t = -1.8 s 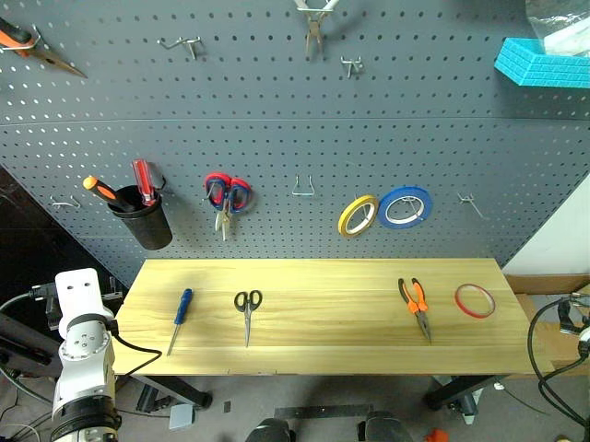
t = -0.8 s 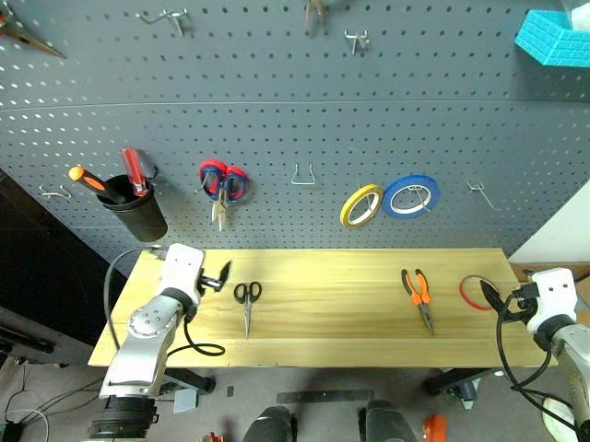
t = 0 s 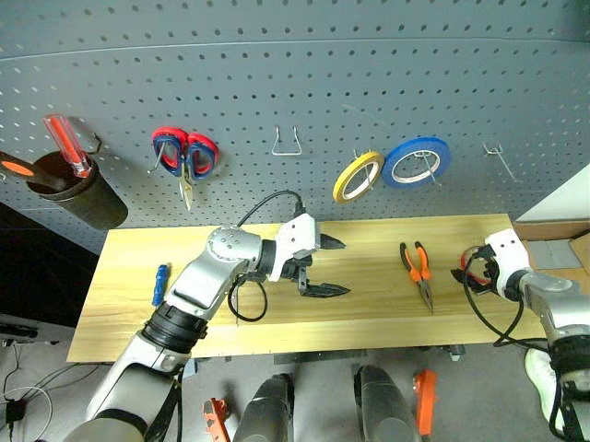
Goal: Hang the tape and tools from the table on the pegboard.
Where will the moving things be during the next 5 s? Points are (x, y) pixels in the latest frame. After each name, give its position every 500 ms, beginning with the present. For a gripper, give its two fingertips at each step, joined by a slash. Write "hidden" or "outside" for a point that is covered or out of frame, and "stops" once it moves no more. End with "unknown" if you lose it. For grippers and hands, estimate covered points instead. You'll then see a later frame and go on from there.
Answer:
red tape roll: (480, 264) (476, 262) (471, 259) (486, 271) (501, 221) (514, 166) (502, 155) (482, 155) (467, 153) (463, 152) (462, 151)
orange and black pliers: (419, 273) (419, 270) (419, 268) (418, 266) (417, 265) (416, 264) (413, 263) (409, 262) (404, 260) stops
small black scissors: (235, 288) (234, 286) (233, 283) (232, 284) (231, 284) (230, 284) (227, 284) (224, 285) (221, 286) stops
blue screwdriver: (159, 296) (158, 292) (157, 289) (154, 290) (153, 291) (151, 292) (148, 293) (144, 295) (140, 297) stops
left gripper: (347, 246)/(351, 291) (347, 254)/(350, 300) (347, 262)/(348, 309) (356, 245)/(360, 295) (364, 232)/(369, 283) (372, 221)/(378, 273) (343, 225)/(351, 273) (305, 238)/(312, 280) (298, 243)/(303, 285) stops
right gripper: (451, 271)/(487, 259) (453, 269)/(483, 261) (456, 268)/(480, 263) (473, 290)/(481, 286) (482, 238)/(491, 235) (489, 180)/(500, 179) (454, 206)/(481, 203) (404, 250)/(444, 243) (384, 253)/(420, 245) (388, 250)/(416, 244) (389, 249)/(411, 245)

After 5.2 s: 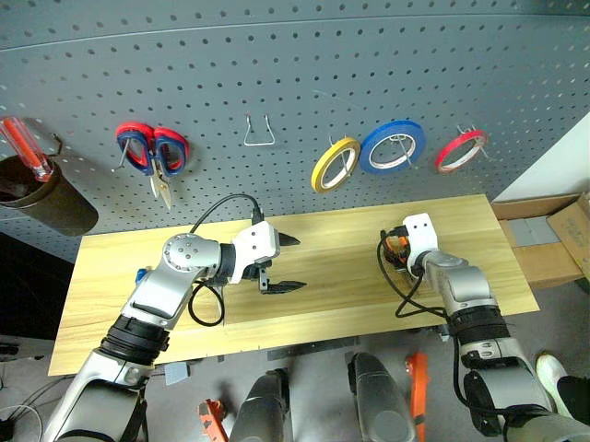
red tape roll: (461, 151) (463, 150) (468, 151) (478, 153) (472, 153) (468, 153) (466, 153) (463, 155) stops
orange and black pliers: (401, 257) (399, 274) (355, 239) (332, 131) (279, 51) (258, 52) (246, 65) (244, 77) (257, 97) (264, 123) (262, 122)
left gripper: (301, 242)/(308, 284) (280, 238)/(297, 274) (252, 238)/(276, 269) (226, 216)/(258, 243) (219, 203)/(253, 232) (213, 192)/(248, 220) (203, 180)/(241, 208) (198, 171)/(239, 200) (199, 168)/(239, 197) (202, 168)/(242, 196) (191, 215)/(230, 233)
right gripper: (389, 250)/(408, 245) (382, 256)/(399, 249) (334, 234)/(367, 224) (303, 129)/(348, 109) (237, 38)/(293, 16) (218, 40)/(273, 18) (213, 58)/(264, 36) (216, 76)/(263, 52) (230, 96)/(275, 70) (234, 98)/(289, 67) (301, 122)/(358, 89)

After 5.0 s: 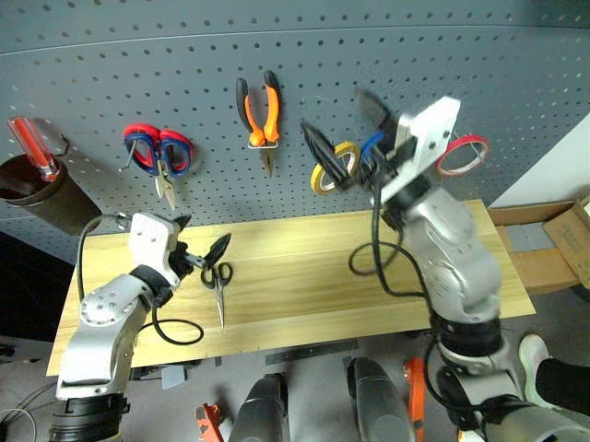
red tape roll: (462, 156) (469, 158) (471, 159) (472, 160) (473, 160) (476, 162) (480, 162) stops
orange and black pliers: (262, 122) (272, 122) (275, 122) (276, 122) (276, 122) (280, 122) (283, 122) stops
small black scissors: (218, 288) (223, 285) (225, 285) (224, 285) (215, 286) (205, 263) (189, 212) (173, 183) (163, 172) (178, 178) (178, 165)
left gripper: (191, 215)/(230, 233) (180, 296)/(221, 300) (194, 297)/(230, 298) (212, 290)/(226, 290) (207, 293)/(214, 293) (200, 269)/(207, 270) (185, 219)/(195, 220) (169, 193)/(181, 195) (160, 184)/(175, 186) (173, 189)/(194, 193) (131, 255)/(177, 253)
right gripper: (301, 122)/(358, 89) (320, 283)/(338, 239) (309, 290)/(329, 248) (313, 293)/(332, 251) (317, 283)/(335, 238) (309, 272)/(325, 220) (313, 256)/(329, 204) (316, 251)/(332, 200) (313, 248)/(330, 198) (311, 244)/(329, 195) (300, 248)/(324, 209)

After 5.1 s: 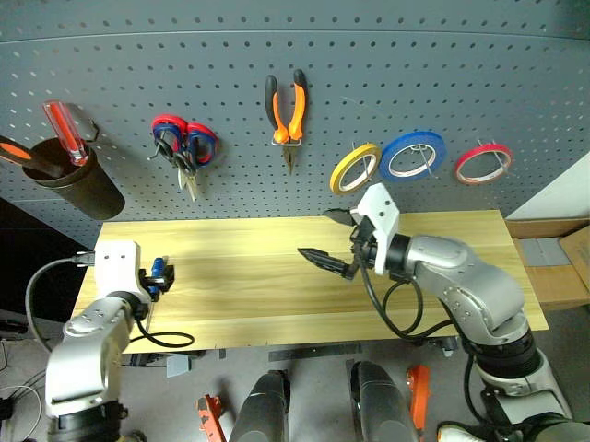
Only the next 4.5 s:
red tape roll: (483, 164) (479, 161) (480, 153) (474, 149) (477, 153) (477, 169) (473, 177) (466, 180) (450, 181) (438, 190)
orange and black pliers: (287, 122) (281, 121) (273, 111) (265, 110) (270, 113) (286, 127) (291, 136) (288, 141) (274, 149) (273, 161)
small black scissors: (178, 162) (171, 162) (156, 160) (143, 162) (152, 159) (176, 166) (185, 171) (183, 176) (176, 183) (187, 196)
blue screwdriver: (154, 290) (150, 292) (143, 292) (135, 294) (119, 265) (83, 188) (53, 139) (31, 117) (96, 190) (105, 203)
left gripper: (120, 272)/(171, 267) (103, 269)/(148, 271) (122, 278)/(160, 279) (129, 276)/(142, 277) (110, 251)/(125, 249) (67, 175)/(88, 173) (33, 128)/(57, 125) (10, 108)/(36, 102) (6, 93)/(79, 88) (189, 180)/(248, 181)
right gripper: (297, 250)/(323, 213) (263, 261)/(294, 235) (259, 266)/(288, 241) (262, 261)/(289, 233) (269, 250)/(291, 205) (277, 240)/(294, 189) (277, 221)/(295, 170) (275, 203)/(296, 153) (281, 195)/(301, 143) (338, 215)/(368, 179)

